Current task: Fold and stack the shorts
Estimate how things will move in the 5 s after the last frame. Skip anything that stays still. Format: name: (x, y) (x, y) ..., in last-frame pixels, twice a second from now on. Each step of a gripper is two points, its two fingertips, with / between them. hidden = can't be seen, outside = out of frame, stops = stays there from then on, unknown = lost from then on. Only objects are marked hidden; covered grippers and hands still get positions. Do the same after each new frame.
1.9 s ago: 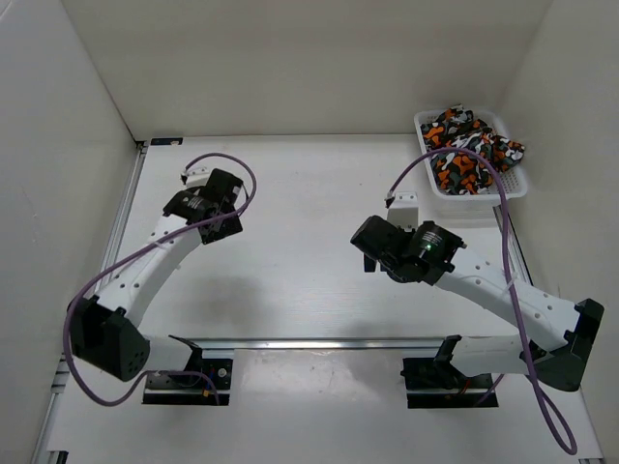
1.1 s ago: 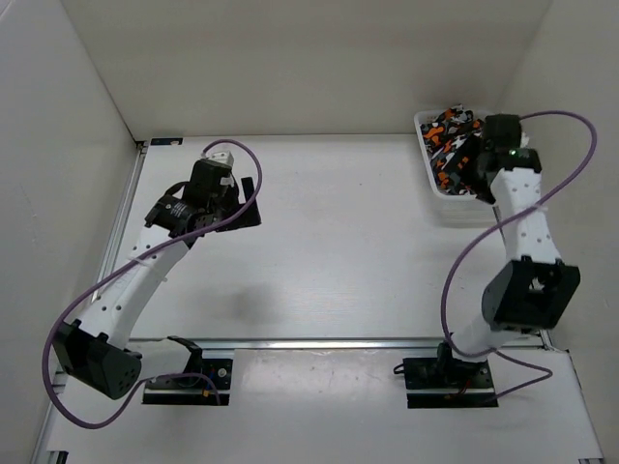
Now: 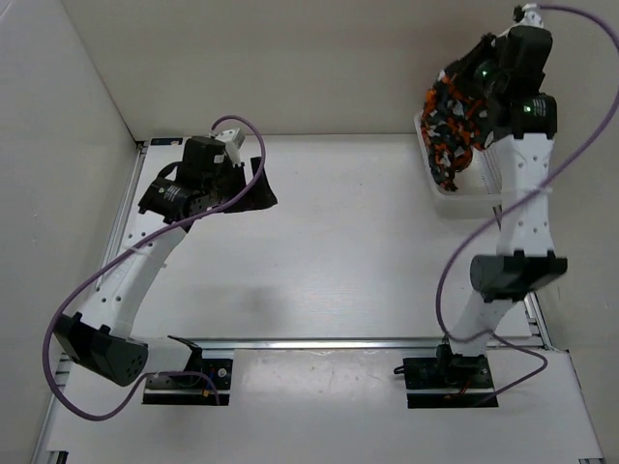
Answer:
orange camouflage shorts: (457, 126) (348, 233) (328, 247) (327, 247) (327, 247) (327, 234) (388, 222) (407, 238) (407, 240) (396, 231) (350, 208)
robot's left gripper: (243, 202)/(274, 199) (199, 191)/(232, 182) (253, 239)/(283, 235) (264, 239)/(294, 232) (230, 256)/(259, 243) (203, 237)/(233, 222) (191, 214)/(221, 198) (293, 264)/(323, 260) (330, 257)/(356, 254) (342, 245)/(342, 245) (292, 156)/(292, 156)
robot's right gripper: (449, 68)/(449, 68) (357, 178)/(384, 178) (366, 250)/(392, 254) (331, 304)/(358, 304) (308, 318)/(316, 315) (308, 239)/(308, 239) (433, 196)/(464, 206) (433, 250)/(462, 271) (416, 282)/(436, 308) (424, 284)/(424, 284) (400, 169)/(400, 169)

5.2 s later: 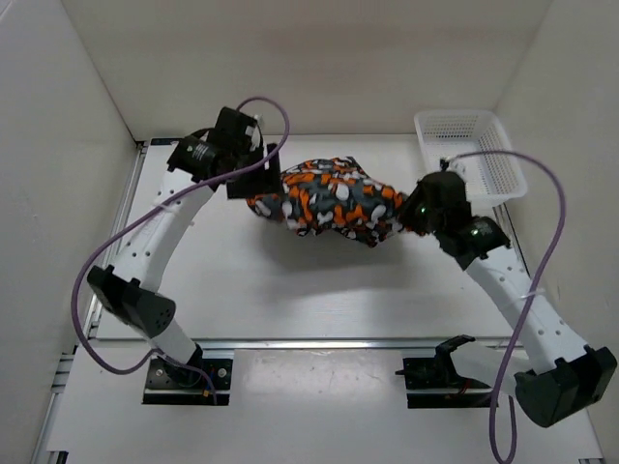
orange camouflage shorts: (331, 199) (336, 212) (340, 223) (340, 214) (326, 180) (306, 167) (315, 230) (315, 224) (315, 212) (325, 217) (325, 235)
robot's left gripper: (255, 196)/(283, 192) (233, 268)/(260, 262) (248, 270)/(274, 257) (265, 256)/(265, 256) (234, 124)/(234, 124) (201, 200)/(201, 200) (218, 270)/(218, 270) (215, 267)/(215, 267) (211, 243)/(211, 243) (210, 248)/(210, 248) (213, 266)/(213, 266)
robot's right gripper: (395, 211)/(397, 212) (398, 254)/(425, 271) (399, 278)/(419, 301) (401, 269)/(411, 281) (413, 125)/(413, 125) (394, 191)/(394, 191) (382, 278)/(401, 291) (372, 289)/(385, 303) (381, 258)/(381, 258) (400, 264)/(400, 264) (388, 298)/(396, 304)

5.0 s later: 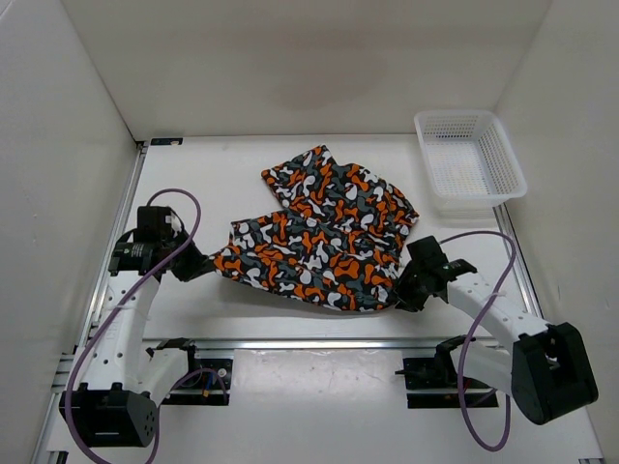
orange camouflage shorts: (325, 236) (324, 233) (304, 244) (280, 256) (277, 261) (289, 249) (294, 235) (310, 244) (321, 267) stops
robot's left gripper: (213, 266)/(213, 266) (213, 263)/(213, 263) (147, 134)/(147, 134) (42, 175)/(42, 175) (133, 114)/(133, 114) (194, 153)/(194, 153) (192, 135)/(192, 135) (234, 235)/(234, 235) (243, 288)/(243, 288) (237, 325)/(263, 311) (244, 313)/(244, 313)
robot's right gripper: (388, 298)/(396, 304) (385, 297)/(385, 297) (419, 160)/(419, 160) (474, 200)/(474, 200) (408, 188)/(408, 188) (367, 184)/(367, 184) (362, 161)/(362, 161) (390, 207)/(390, 207) (419, 261)/(419, 261) (407, 261)/(431, 277) (413, 262)/(422, 268)

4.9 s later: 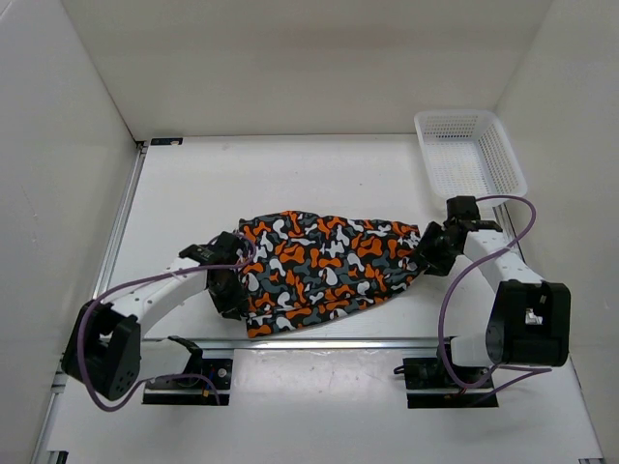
orange camouflage shorts: (322, 270) (327, 269) (338, 270) (337, 280) (336, 279) (335, 269) (341, 267) (322, 267) (310, 272) (304, 272) (293, 275)
robot's left gripper: (240, 317)/(247, 314) (249, 283)/(249, 283) (262, 314)/(262, 314) (260, 307)/(280, 302) (268, 291)/(284, 288) (259, 271)/(275, 267) (256, 273)/(256, 273) (266, 268)/(266, 268) (261, 267)/(261, 267) (235, 244)/(235, 244) (220, 238)/(224, 236)
robot's right gripper: (410, 261)/(425, 271) (420, 251)/(420, 251) (439, 248)/(439, 248) (428, 264)/(452, 285) (428, 270)/(432, 274) (431, 263)/(433, 264) (437, 247)/(439, 248) (378, 217)/(380, 217) (300, 246)/(302, 245) (282, 254)/(284, 253) (271, 260)/(289, 252)

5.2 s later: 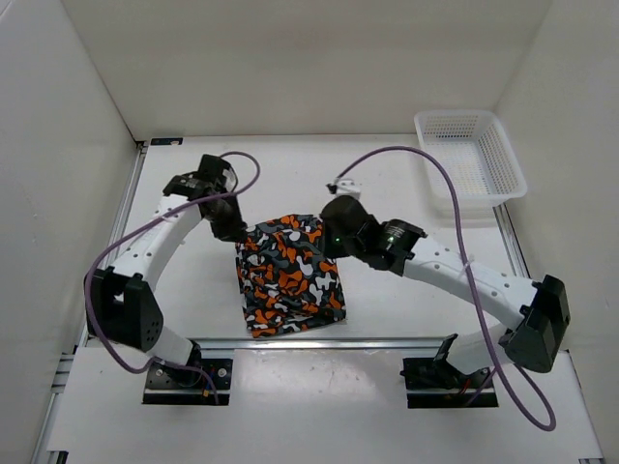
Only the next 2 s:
orange camouflage shorts: (289, 276) (291, 268) (297, 243) (301, 234) (303, 233)
robot's left gripper: (245, 240)/(247, 240) (259, 264)/(259, 264) (274, 231)/(274, 231) (264, 181)/(266, 181) (213, 219)/(233, 214)
robot's right gripper: (319, 244)/(320, 244) (320, 255)/(320, 255) (327, 234)/(327, 234) (341, 189)/(372, 196) (404, 224)/(440, 235)

